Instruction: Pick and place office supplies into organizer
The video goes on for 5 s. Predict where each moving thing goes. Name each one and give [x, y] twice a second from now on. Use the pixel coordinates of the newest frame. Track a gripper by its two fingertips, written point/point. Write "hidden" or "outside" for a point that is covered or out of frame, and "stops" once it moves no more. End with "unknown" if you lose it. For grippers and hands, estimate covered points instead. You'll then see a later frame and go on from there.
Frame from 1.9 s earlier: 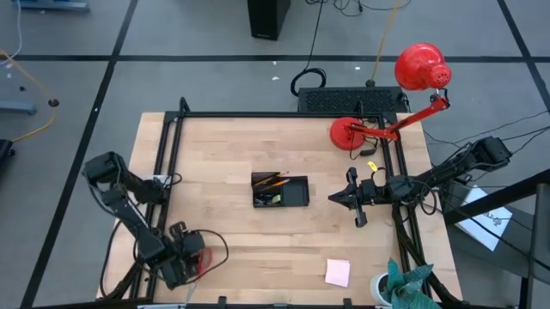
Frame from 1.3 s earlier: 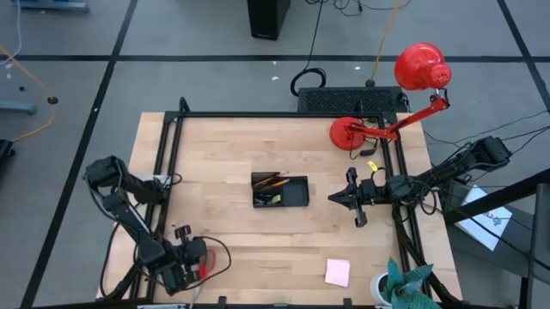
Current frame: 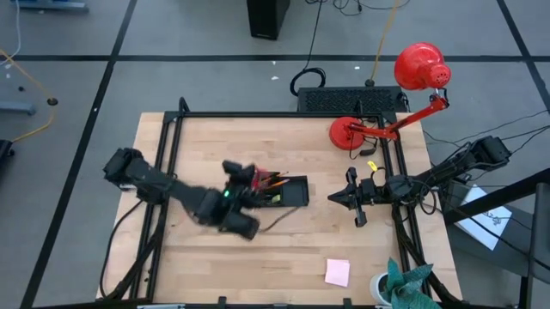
red-handled scissors: [256, 182] [268, 163] [273, 166] [273, 173] [274, 175] stops
robot's left gripper: [254, 166]/[254, 167] [268, 142]/[268, 143] [270, 147]/[270, 148] [269, 158]/[269, 159] [270, 158]/[270, 160] [270, 158]/[271, 165] [261, 207]/[262, 215] [247, 237]/[247, 237] [243, 203]/[243, 203] [222, 190]/[222, 190] [222, 198]/[222, 198]
robot's right gripper: [328, 197]/[328, 197] [328, 197]/[328, 197] [328, 197]/[328, 197] [328, 197]/[328, 197] [328, 197]/[328, 197] [328, 197]/[328, 197] [328, 200]/[328, 200] [328, 199]/[328, 199] [330, 197]/[330, 197] [342, 190]/[342, 190] [337, 206]/[337, 205]

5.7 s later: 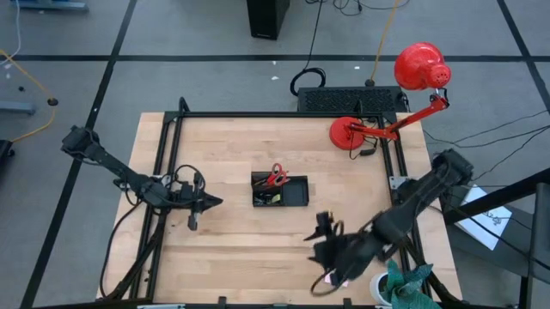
pink sticky note pad: [338, 272] [338, 272] [338, 272] [338, 272] [341, 266] [344, 260] [345, 257] [350, 250] [345, 249] [337, 244] [311, 220]
robot's right gripper: [310, 257]/[306, 241] [325, 290]/[324, 275] [336, 279]/[336, 265] [336, 295]/[336, 281] [337, 286]/[337, 273] [341, 269]/[342, 257] [343, 266]/[344, 255] [347, 261]/[347, 261] [342, 257]/[342, 257] [337, 252]/[337, 252] [313, 230]/[313, 230]

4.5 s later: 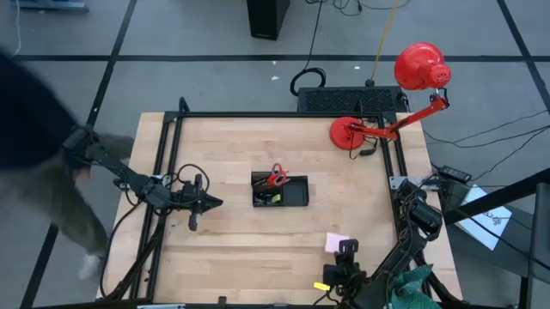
pink sticky note pad: [337, 244] [311, 220] [298, 204] [298, 200] [296, 195] [293, 190] stops
robot's left gripper: [223, 202]/[223, 204] [223, 202]/[223, 204] [223, 203]/[223, 204] [223, 203]/[223, 205] [223, 204]/[223, 205] [223, 204]/[223, 205] [223, 204]/[223, 206] [223, 204]/[223, 206] [223, 204]/[223, 206] [223, 206]/[223, 208] [224, 221]/[223, 223]
robot's right gripper: [337, 252]/[337, 252] [313, 230]/[313, 230] [300, 214]/[300, 214] [297, 208]/[297, 208] [297, 200]/[297, 200] [294, 196]/[294, 196] [291, 192]/[291, 192] [290, 201]/[290, 200] [291, 204]/[290, 197] [293, 210]/[292, 202] [287, 230]/[287, 230]

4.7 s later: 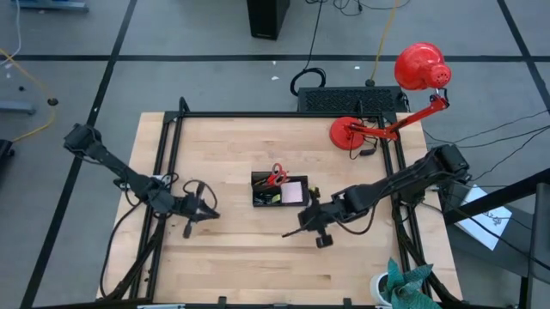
robot's left gripper: [220, 216]/[220, 218] [234, 212]/[234, 214] [208, 168]/[209, 170] [192, 163]/[192, 163] [207, 191]/[207, 191] [208, 189]/[208, 189] [211, 197]/[211, 197] [210, 203]/[210, 203] [211, 199]/[211, 201] stops
robot's right gripper: [301, 221]/[301, 220] [281, 213]/[281, 213] [317, 162]/[317, 162] [354, 168]/[354, 168] [350, 181]/[350, 181] [354, 185]/[354, 185] [348, 191]/[348, 191] stops

